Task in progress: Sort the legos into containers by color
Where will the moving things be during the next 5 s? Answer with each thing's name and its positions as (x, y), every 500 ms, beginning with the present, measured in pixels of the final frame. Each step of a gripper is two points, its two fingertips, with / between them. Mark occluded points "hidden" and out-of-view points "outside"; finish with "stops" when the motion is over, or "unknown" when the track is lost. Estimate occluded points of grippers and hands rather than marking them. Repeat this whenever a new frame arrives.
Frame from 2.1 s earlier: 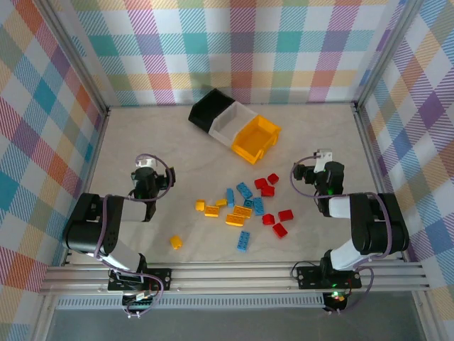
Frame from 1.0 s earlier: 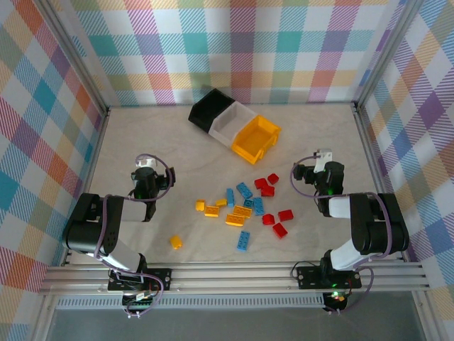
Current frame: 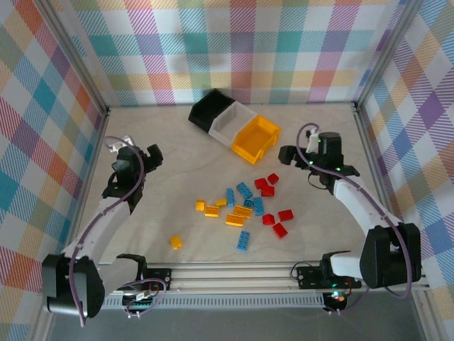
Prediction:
black bin: (211, 111) (211, 111) (211, 111) (211, 111) (211, 111) (211, 111) (211, 111) (211, 111) (211, 111) (212, 112) (221, 117)
white bin: (232, 124) (232, 124) (232, 124) (232, 124) (232, 124) (232, 124) (232, 124) (232, 124) (232, 124) (234, 126) (242, 132)
yellow bin: (256, 139) (256, 139) (256, 139) (256, 139) (256, 139) (256, 139) (256, 139) (256, 139) (256, 139) (258, 140) (266, 148)
red lego brick: (268, 190) (268, 190) (268, 190) (268, 190) (268, 190) (268, 190) (268, 190) hidden hidden hidden (265, 146)
robot's left gripper: (128, 159)/(152, 148) (169, 180)/(193, 176) (171, 187)/(195, 183) (173, 185)/(197, 181) (174, 185)/(197, 182) (173, 185)/(197, 182) (173, 185)/(197, 183) (173, 186)/(196, 184) (173, 188)/(197, 185) (175, 184)/(199, 181) (175, 183)/(198, 179)
robot's right gripper: (281, 152)/(303, 155) (257, 194)/(279, 196) (259, 192)/(278, 195) (260, 190)/(279, 193) (260, 188)/(277, 191) (259, 188)/(274, 189) (263, 188)/(273, 189) (265, 182)/(275, 183) (258, 146)/(269, 147) (247, 133)/(256, 134) (267, 146)/(276, 148)

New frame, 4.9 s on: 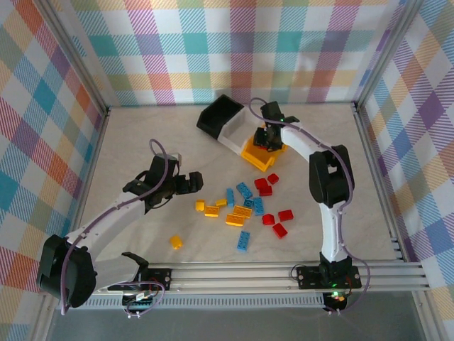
black bin: (219, 117) (226, 120) (233, 124) (234, 127) (226, 131) (208, 141) stops
white bin: (240, 131) (248, 134) (256, 137) (258, 140) (251, 142) (238, 143) stops
yellow bin: (265, 147) (273, 150) (282, 153) (285, 155) (278, 155) (269, 146) stops
red lego brick: (263, 146) (272, 149) (282, 152) (285, 155) (278, 156) (266, 149) stops
red lego brick: (273, 178) (277, 181) (281, 184) (283, 187) (282, 188) (282, 188) (282, 188) (282, 188) (282, 188) hidden hidden
robot's left gripper: (174, 183)/(198, 179) (186, 163)/(209, 159) (203, 141)/(223, 137) (210, 129)/(226, 127) (205, 139)/(214, 139) (190, 154)/(201, 153) (179, 150)/(201, 146) (181, 178)/(204, 175) (178, 183)/(201, 180) stops
robot's right gripper: (259, 142)/(268, 144) (288, 150)/(298, 153) (282, 142)/(298, 147) (276, 144)/(292, 149) (267, 143)/(282, 147) (253, 141)/(268, 144) (273, 159)/(292, 162) (278, 190)/(293, 193) (277, 184)/(289, 187) (279, 183)/(293, 185) (282, 182)/(291, 184)

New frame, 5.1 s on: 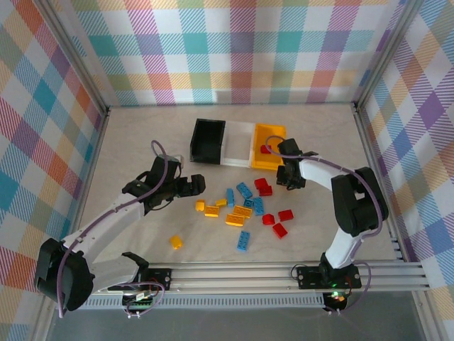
red lego brick: (285, 215) (285, 215) (285, 215) (285, 215) (285, 215) (285, 215) (285, 215) (286, 215) (284, 207) (276, 177) (271, 157)
robot's left gripper: (177, 186)/(201, 183) (179, 187)/(202, 184) (181, 195)/(204, 193) (179, 197)/(202, 195) (187, 200)/(210, 199) (197, 202)/(220, 203) (198, 200)/(220, 201) (197, 201)/(220, 201) (196, 201)/(218, 202) (196, 198)/(219, 198) (190, 196)/(214, 198)
robot's right gripper: (282, 181)/(291, 183) (281, 170)/(291, 172) (266, 147)/(275, 148) (262, 149)/(274, 151) (275, 167)/(290, 169) (280, 210)/(297, 213) (276, 212)/(293, 214) (278, 214)/(291, 215) (278, 210)/(290, 212) (270, 173)/(282, 174) (263, 149)/(275, 150)

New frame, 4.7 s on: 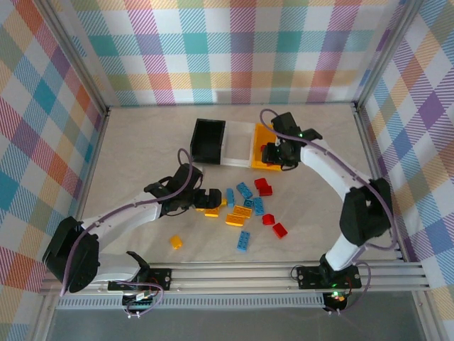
red lego brick: (272, 161) (269, 154) (266, 153) (265, 157) stops
robot's left gripper: (194, 197)/(217, 198) (188, 197)/(212, 198) (186, 199)/(211, 200) (188, 200)/(211, 200) (163, 225)/(189, 220) (160, 245)/(182, 230) (164, 248)/(181, 234) (165, 249)/(179, 240) (166, 248)/(176, 242) (183, 210)/(194, 204) (170, 226)/(186, 221)
robot's right gripper: (267, 159)/(279, 160) (262, 147)/(273, 149) (258, 148)/(273, 150) (260, 157)/(276, 159) (258, 193)/(274, 193) (256, 193)/(272, 193) (258, 196)/(274, 197) (260, 199)/(276, 200) stops

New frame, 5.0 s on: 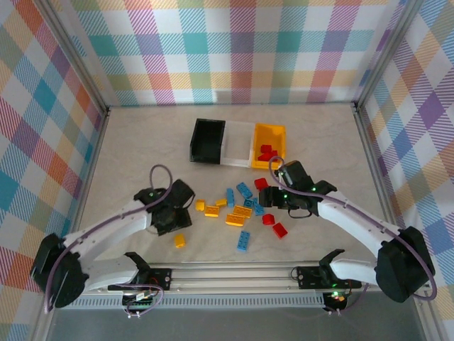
small yellow lego brick: (179, 241) (179, 241) (179, 241) (179, 240) (184, 227) (206, 145) (207, 142) stops
robot's left gripper: (169, 227)/(185, 222) (168, 242)/(183, 236) (173, 243)/(186, 237) (174, 243)/(182, 240) (181, 227)/(188, 224) (202, 143)/(209, 141) (198, 142)/(211, 141) (192, 178)/(207, 178) (191, 200)/(205, 200) (194, 203)/(206, 202) (196, 204)/(203, 203)
robot's right gripper: (261, 200)/(277, 201) (257, 203)/(272, 203) (256, 201)/(272, 202) (256, 200)/(272, 201) (257, 200)/(272, 201) (257, 201)/(273, 202) (258, 201)/(273, 202) (255, 204)/(270, 203) (252, 207)/(267, 206) stops

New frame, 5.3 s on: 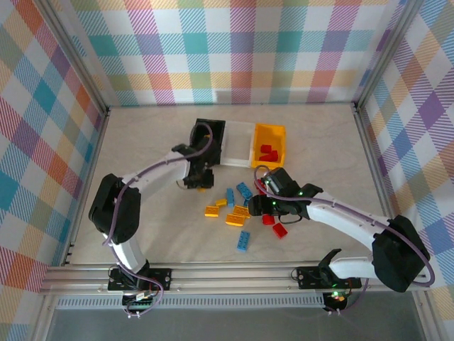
red lego brick: (280, 230) (280, 230) (280, 230) (280, 230) (281, 230) (274, 187) (270, 161) (266, 151) (262, 153) hidden (262, 153)
small yellow lego brick: (201, 187) (205, 142) (203, 150) stops
robot's left gripper: (197, 185)/(204, 185) (202, 139)/(209, 139) (197, 144)/(209, 143) (193, 149)/(207, 148) (192, 172)/(206, 172) (190, 191)/(207, 192) (197, 206)/(216, 209) (200, 213)/(219, 215) (202, 212)/(219, 215) (207, 211)/(217, 213) (193, 159)/(204, 159)
robot's right gripper: (251, 209)/(266, 208) (252, 211)/(268, 209) (265, 219)/(284, 218) (270, 229)/(288, 228) (275, 229)/(284, 228) (269, 191)/(278, 191) (268, 145)/(276, 146) (260, 145)/(275, 147) (260, 151)/(276, 153) (254, 163)/(269, 164) (253, 194)/(269, 193)

